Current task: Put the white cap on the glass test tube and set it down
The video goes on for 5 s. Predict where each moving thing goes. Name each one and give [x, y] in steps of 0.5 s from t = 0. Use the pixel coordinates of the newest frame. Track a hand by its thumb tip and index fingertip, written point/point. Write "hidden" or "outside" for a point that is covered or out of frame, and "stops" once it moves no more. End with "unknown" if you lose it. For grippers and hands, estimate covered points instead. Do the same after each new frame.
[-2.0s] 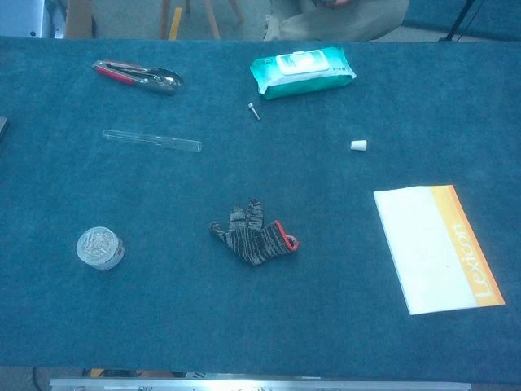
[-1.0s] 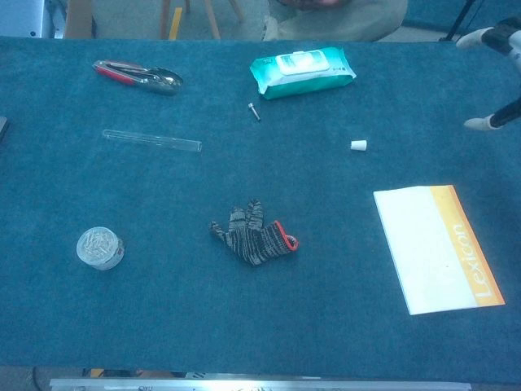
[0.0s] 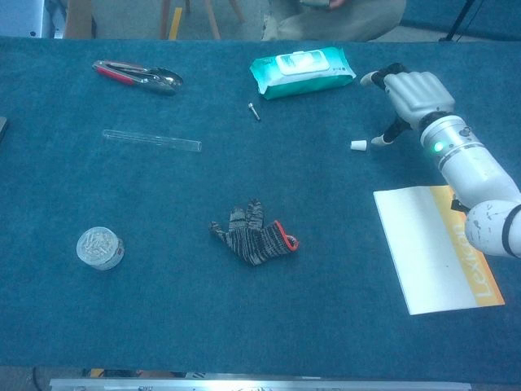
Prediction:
white cap: [359, 145] [356, 144] [351, 142] [348, 142] [348, 142] [348, 142] [348, 142] [348, 142] [348, 142] [344, 134] [350, 94]
right robot hand: [373, 141]/[362, 82] [363, 139]/[353, 83] [353, 136]/[343, 81] [348, 136]/[337, 74] [352, 129]/[341, 71] [361, 141]/[354, 111] [349, 146]/[346, 128] [346, 146]/[344, 134] [345, 146]/[345, 135] [340, 138]/[341, 127] [348, 97]/[347, 85]

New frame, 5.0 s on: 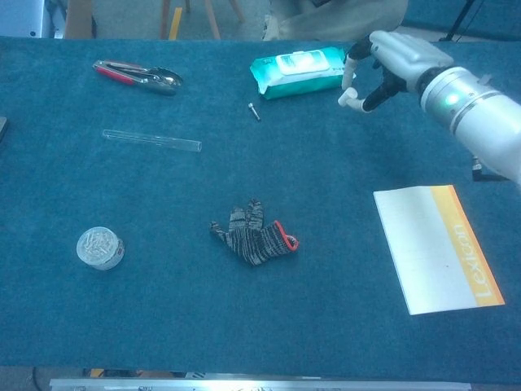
white cap: [348, 97] [377, 54] [388, 51] [393, 55] [398, 56] [403, 56] [408, 57] [414, 56] [419, 56] [423, 55] [425, 55]
left robot hand: outside [0, 143]/[11, 120] [57, 151]/[68, 127] [81, 140]/[91, 119] [98, 138]/[112, 118] [116, 138]/[129, 119] [129, 141]/[139, 125] [136, 145]/[144, 131] [143, 146]/[148, 135] [146, 146]/[150, 136] [148, 145]/[151, 135]
right robot hand: [346, 100]/[345, 88] [377, 57]/[376, 44] [389, 55]/[386, 41] [393, 58]/[390, 44] [399, 59]/[396, 45] [404, 59]/[400, 46] [409, 59]/[407, 46] [415, 59]/[413, 46] [420, 59]/[417, 46] [424, 58]/[422, 44] [426, 58]/[424, 44]

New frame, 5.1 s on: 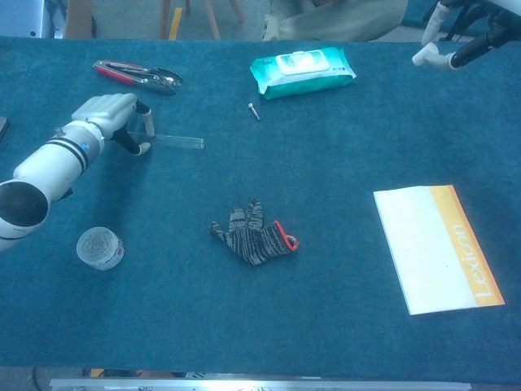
white cap: [425, 55] [415, 56] [380, 59] [322, 59] [280, 66] [258, 75] [243, 81] [237, 88] [234, 95] stops
glass test tube: [155, 139] [149, 133] [141, 118] [143, 125] [152, 121] [155, 119] [164, 123] [170, 125] [175, 127] stops
left robot hand: [149, 145]/[151, 135] [144, 140]/[146, 131] [129, 128]/[133, 117] [133, 137]/[138, 125] [142, 133]/[148, 122] [147, 132]/[151, 121] [155, 136]/[159, 125] [161, 138]/[166, 128] [166, 140]/[170, 130] stops
right robot hand: [426, 58]/[424, 44] [415, 59]/[414, 45] [381, 63]/[379, 49] [322, 63]/[320, 48] [281, 69]/[279, 55] [259, 77]/[257, 63] [244, 83]/[241, 69] [238, 91]/[235, 77] [236, 98]/[233, 83] stops

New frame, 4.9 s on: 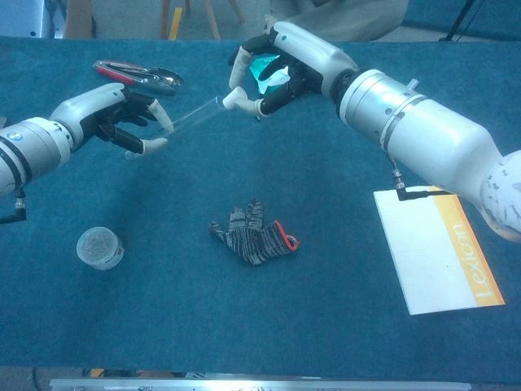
white cap: [234, 98] [232, 99] [233, 100] [232, 100] [232, 101] [231, 103] [227, 108] [225, 112] [223, 115] [225, 127] [204, 130]
glass test tube: [176, 128] [178, 131] [178, 131] [177, 131] [177, 131] [179, 132] [179, 132] [174, 133] [170, 132] [166, 130] [146, 132]
left robot hand: [167, 141]/[171, 131] [169, 145]/[173, 135] [168, 144]/[173, 134] [168, 144]/[172, 134] [167, 144]/[172, 134] [170, 146]/[174, 135] [171, 146]/[175, 136] [169, 144]/[172, 136] [165, 142]/[167, 134] [156, 139]/[159, 130] [135, 139]/[139, 131]
right robot hand: [236, 101]/[233, 87] [234, 101]/[230, 87] [234, 103]/[230, 90] [234, 103]/[230, 90] [233, 104]/[230, 90] [232, 107]/[229, 93] [229, 110]/[226, 97] [225, 114]/[223, 101] [222, 116]/[219, 101] [223, 114]/[213, 91] [240, 94]/[226, 59]

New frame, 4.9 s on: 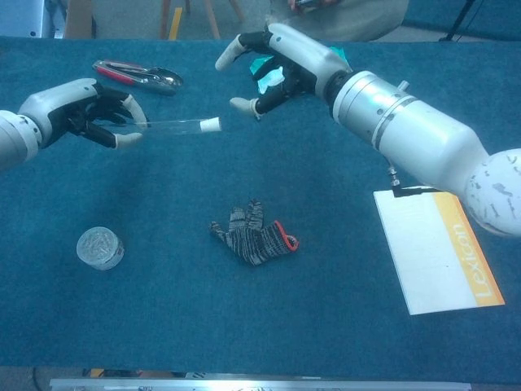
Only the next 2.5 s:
white cap: [210, 125] [178, 151] [174, 174] [173, 179] stops
glass test tube: [151, 128] [124, 149] [122, 167] stops
left robot hand: [141, 135]/[144, 127] [113, 156]/[116, 146] [111, 173]/[125, 146] [77, 154]/[92, 102] outside outside
right robot hand: [231, 102]/[217, 68] [277, 64]/[261, 27] [348, 45]/[337, 4] [415, 55]/[403, 15] outside outside

